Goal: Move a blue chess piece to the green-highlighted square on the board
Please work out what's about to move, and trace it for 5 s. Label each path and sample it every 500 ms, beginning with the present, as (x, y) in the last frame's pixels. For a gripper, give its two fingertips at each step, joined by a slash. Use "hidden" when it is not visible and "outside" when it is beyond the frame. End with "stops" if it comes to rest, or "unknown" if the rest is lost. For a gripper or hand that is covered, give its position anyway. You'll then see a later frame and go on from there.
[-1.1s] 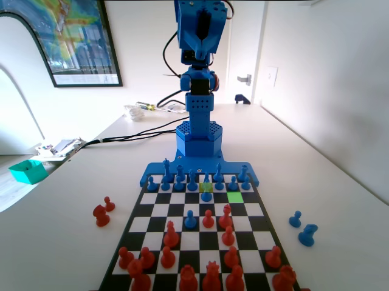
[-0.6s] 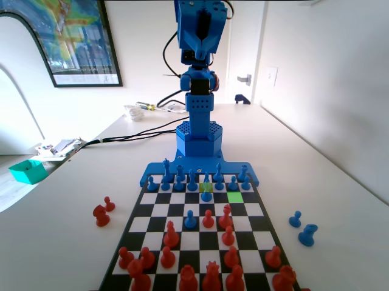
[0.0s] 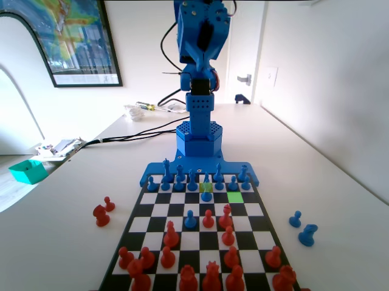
gripper: (198, 88)/(198, 88) (203, 102)/(203, 102) (210, 136)/(210, 136) (210, 167)/(210, 167) (206, 174)/(211, 173) (203, 178)/(210, 177) (203, 183)/(211, 182) (203, 187)/(210, 186) (201, 189)/(208, 188) (202, 191)/(208, 190) (202, 193)/(207, 192)

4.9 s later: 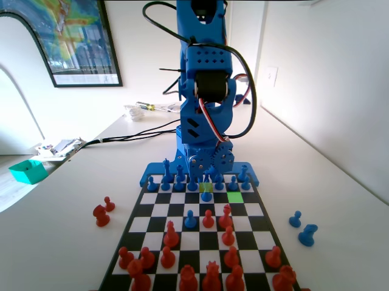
blue chess piece: (206, 182) (206, 182) (205, 176) (214, 168) (230, 175) (234, 187) (236, 192) stops
gripper: (202, 193)/(208, 192) (202, 191)/(203, 191) (203, 184)/(204, 184) (205, 171)/(206, 171) (229, 185)/(230, 184) (233, 199)/(234, 199) (233, 200)/(235, 200) (230, 198)/(242, 195) (231, 172)/(231, 172) (211, 110)/(211, 110) (199, 99)/(199, 99)

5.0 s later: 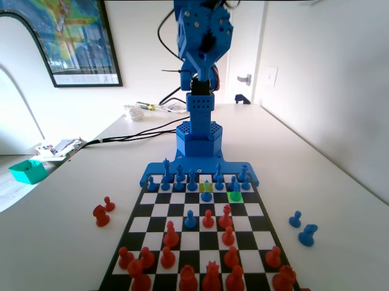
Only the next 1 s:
gripper: (199, 99)/(199, 99) (196, 88)/(196, 88) (195, 73)/(195, 73)

